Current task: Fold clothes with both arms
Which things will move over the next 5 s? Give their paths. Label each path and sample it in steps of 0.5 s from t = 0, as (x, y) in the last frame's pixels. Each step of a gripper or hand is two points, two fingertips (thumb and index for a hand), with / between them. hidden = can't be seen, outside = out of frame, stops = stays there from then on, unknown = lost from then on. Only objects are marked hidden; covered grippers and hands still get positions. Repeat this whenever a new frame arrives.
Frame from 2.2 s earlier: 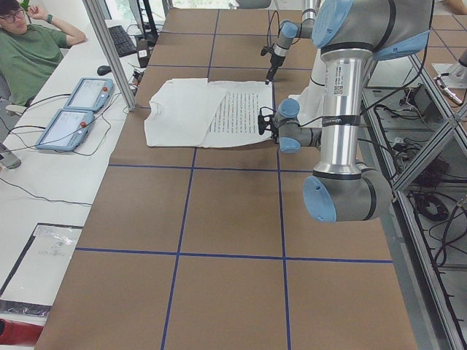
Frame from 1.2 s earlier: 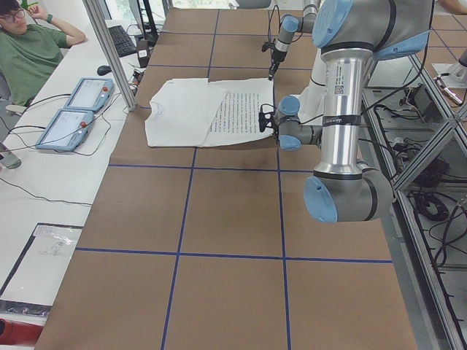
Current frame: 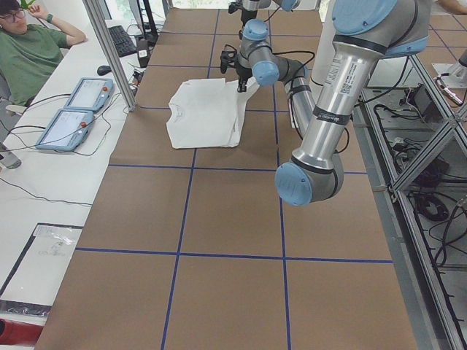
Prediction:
white printed T-shirt: (212, 109) (206, 110) (202, 111) (201, 113) stops
robot's left gripper: (240, 92)/(240, 91) (210, 102)/(210, 102) (187, 123)/(188, 122) (178, 133)/(178, 132) (177, 136)/(177, 135) (187, 132)/(191, 122) (212, 138)/(216, 122) (219, 142)/(222, 127) (223, 147)/(225, 133) (227, 145)/(229, 136) (228, 141)/(228, 140)
robot's right gripper: (243, 47)/(243, 47) (216, 47)/(217, 46) (193, 57)/(193, 57) (186, 65)/(186, 64) (188, 72)/(189, 71) (188, 77)/(192, 68) stops

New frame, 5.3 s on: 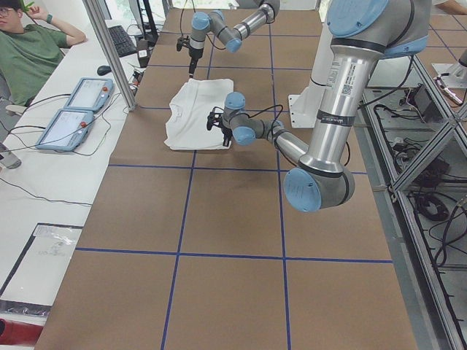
white printed T-shirt: (200, 116) (193, 124) (186, 132) (181, 138) stops
robot's left gripper: (225, 145)/(225, 145) (197, 159)/(197, 158) (159, 165)/(159, 164) (151, 161)/(153, 158) (154, 164)/(164, 149) (156, 163)/(165, 148) stops
robot's right gripper: (191, 77)/(194, 68) (192, 78)/(195, 68) (193, 78)/(195, 69) (191, 82)/(194, 73) (184, 99)/(187, 89) (184, 109)/(186, 100) (185, 112)/(186, 105) (185, 112)/(186, 105) (185, 112)/(186, 105) (185, 109)/(185, 108) (190, 106)/(190, 105)

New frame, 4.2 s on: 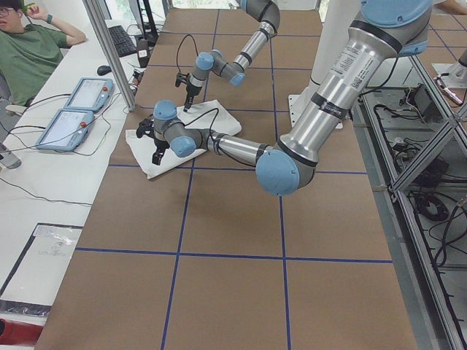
white printed T-shirt: (181, 138) (181, 138) (188, 132) (198, 123) (208, 114) stops
robot's right gripper: (185, 111)/(186, 106) (185, 109)/(185, 108) (199, 102)/(199, 102) (222, 90)/(222, 89) (232, 89)/(232, 87) (222, 93)/(223, 83) (202, 99)/(204, 87) (197, 102)/(199, 89) (200, 103)/(201, 90) (202, 103)/(202, 89) (201, 99)/(200, 85)

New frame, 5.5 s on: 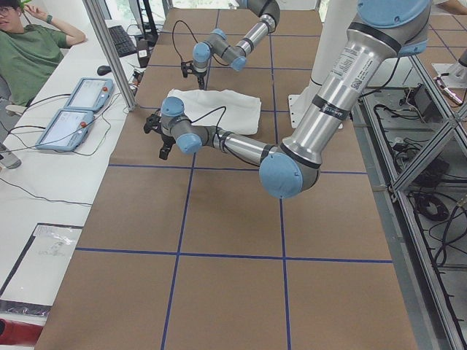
robot's left gripper: (165, 158)/(173, 143) (165, 158)/(173, 143) (165, 157)/(174, 142) (166, 158)/(175, 143) (166, 158)/(175, 143) (166, 158)/(175, 143) (166, 158)/(175, 143) (166, 157)/(175, 142) (169, 155)/(177, 140) (204, 143)/(208, 126) (233, 135)/(233, 117)
robot's right gripper: (201, 88)/(198, 74) (202, 86)/(199, 73) (215, 102)/(216, 89) (232, 104)/(233, 90) (239, 103)/(240, 89) (240, 102)/(241, 88) (245, 94)/(245, 81) (250, 84)/(250, 71) (247, 91)/(247, 79) (249, 88)/(250, 80) (252, 85)/(255, 81)

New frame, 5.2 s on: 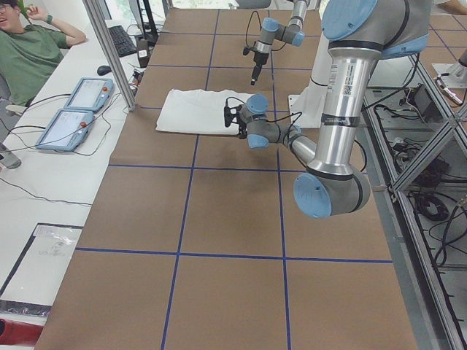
green-handled reacher stick: (23, 5) (23, 5) (23, 5) (23, 5) (23, 4) (24, 3) (26, 2) (35, 16) (44, 29) (52, 31) (61, 31)
hand on the left: outside outside outside outside outside outside outside outside (62, 54)/(70, 54) (66, 57)/(74, 57) (71, 60)/(78, 60)
hand on the right: (25, 12)/(27, 7) (25, 12)/(27, 7) (25, 11)/(27, 6) (25, 11)/(27, 6) (25, 10)/(27, 6) (27, 11)/(28, 6) (28, 12)/(30, 7) (45, 30)/(45, 29) (61, 48)/(60, 52) (66, 53)/(66, 57) (69, 55)/(70, 59)
robot's left gripper: (238, 135)/(237, 117) (247, 136)/(245, 119) (250, 135)/(248, 119) (251, 136)/(250, 121) (251, 132)/(251, 122) (251, 127)/(251, 126) stops
robot's right gripper: (252, 85)/(255, 81) (252, 85)/(255, 81) (252, 85)/(255, 81) (252, 85)/(255, 81) (252, 85)/(255, 81) (253, 87)/(258, 83) (256, 93)/(265, 89) (256, 96)/(266, 93) (253, 100)/(264, 98) (253, 102)/(264, 100) (252, 103)/(262, 101)

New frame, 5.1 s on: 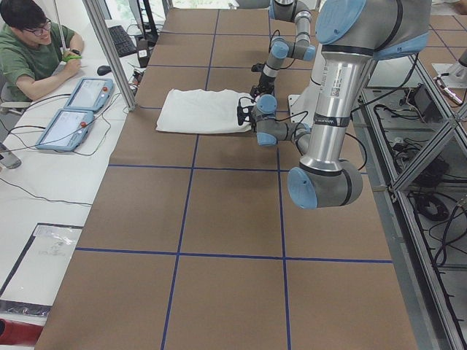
white printed T-shirt: (209, 113) (209, 113) (209, 113) (209, 113) (212, 112) (219, 110) (220, 110) (219, 111) (217, 112) (214, 113) (211, 114)
green-handled reacher stick: (62, 31) (67, 33) (71, 35) (74, 37) stops
robot's left gripper: (251, 124)/(251, 123) (251, 124)/(251, 123) (251, 124)/(251, 123) (251, 123)/(251, 123) (252, 119)/(252, 119) (259, 106)/(259, 105) (266, 96)/(266, 96) (245, 91)/(245, 90) (213, 102)/(213, 101) (197, 122)/(197, 122) (194, 127)/(194, 124)
robot's right gripper: (252, 103)/(262, 101) (252, 102)/(262, 100) (253, 102)/(261, 101) (255, 103)/(256, 102) (256, 100)/(256, 100) (265, 86)/(266, 85) (268, 78)/(268, 78) (248, 74)/(248, 74) (221, 80)/(221, 80) (205, 93)/(205, 93) (201, 97)/(203, 96)

